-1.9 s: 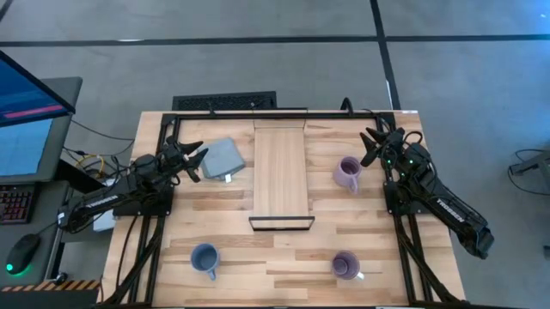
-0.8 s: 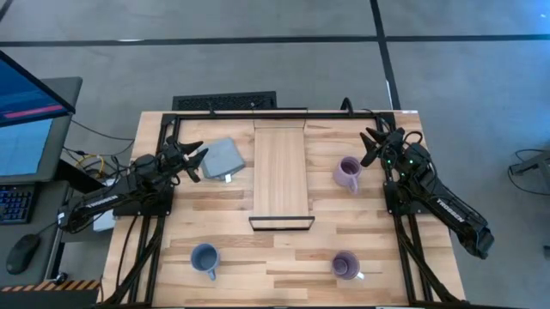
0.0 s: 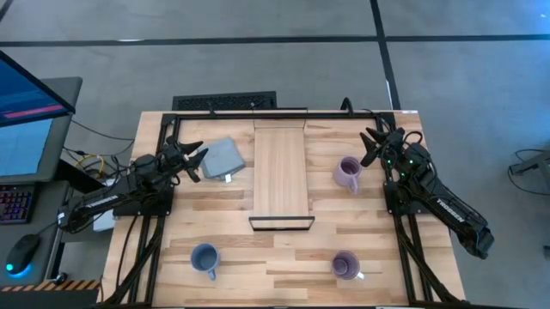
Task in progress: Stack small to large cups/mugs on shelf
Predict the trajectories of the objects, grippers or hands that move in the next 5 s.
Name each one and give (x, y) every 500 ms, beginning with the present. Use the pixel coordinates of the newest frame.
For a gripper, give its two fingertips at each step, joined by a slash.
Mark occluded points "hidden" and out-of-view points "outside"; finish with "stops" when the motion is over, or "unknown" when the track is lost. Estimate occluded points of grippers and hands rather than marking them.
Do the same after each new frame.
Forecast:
robot's right gripper: (360, 133)/(366, 128) (360, 133)/(366, 128) (364, 133)/(370, 126) (351, 145)/(353, 137) (354, 143)/(359, 139) (349, 159)/(354, 153) (349, 167)/(359, 159) (353, 180)/(366, 175) (351, 187)/(363, 181) (358, 185)/(370, 179) (351, 182)/(362, 177)

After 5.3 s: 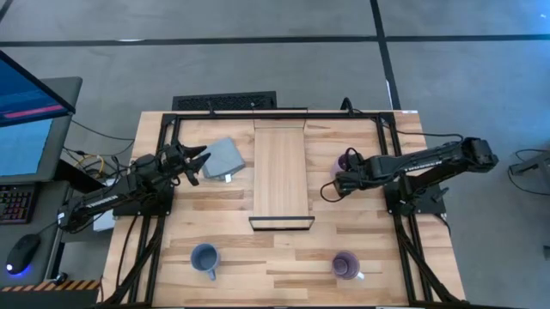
light purple mug: (345, 171) (335, 160) (325, 150) (313, 142) (297, 141) (280, 141) stops
robot's right gripper: (350, 180)/(359, 176) (353, 179)/(356, 178) (343, 172)/(346, 170) (325, 145)/(327, 142) (310, 134)/(310, 130) (294, 140)/(294, 137) (293, 140)/(293, 137) (294, 141)/(294, 136) (292, 143)/(292, 138) (292, 141)/(292, 134) (292, 139)/(292, 128)

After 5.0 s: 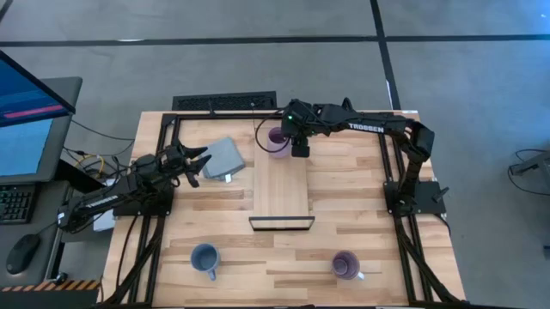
robot's right gripper: (292, 139)/(292, 128) (293, 141)/(293, 130) (299, 149)/(300, 137) (317, 181)/(320, 168) (340, 217)/(347, 207) (343, 246)/(352, 238) (341, 254)/(349, 246) (344, 259)/(353, 254) (350, 260)/(358, 254) (352, 258)/(359, 253) (349, 258)/(355, 254)

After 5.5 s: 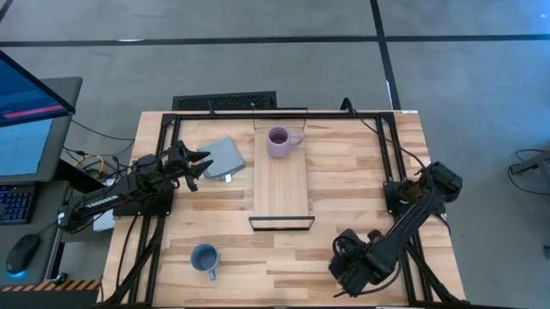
dark purple mug with white tag: hidden hidden hidden (339, 181) (321, 166) (300, 165) (294, 167) (290, 168) (286, 169) stops
robot's right gripper: (348, 256)/(353, 253) (347, 253)/(348, 252) (356, 233)/(357, 232) (350, 187)/(351, 186) (330, 151)/(330, 150) (301, 152)/(301, 150) (287, 161)/(287, 160) (284, 165)/(284, 164) stops

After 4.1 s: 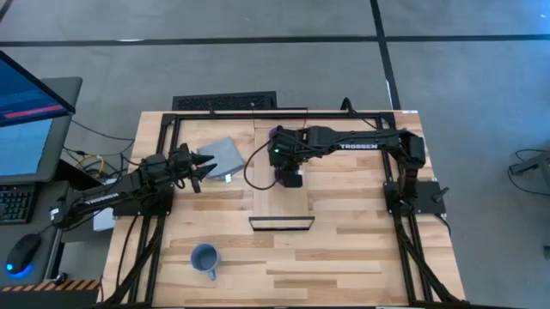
robot's right gripper: (282, 165)/(282, 163) (282, 165)/(282, 162) (282, 166)/(282, 161) (281, 161)/(281, 154) (282, 153)/(282, 145) (273, 135)/(275, 127) (313, 124)/(316, 115) (331, 152)/(334, 144) (310, 151)/(313, 144) (301, 158)/(303, 151) (299, 161)/(300, 154)

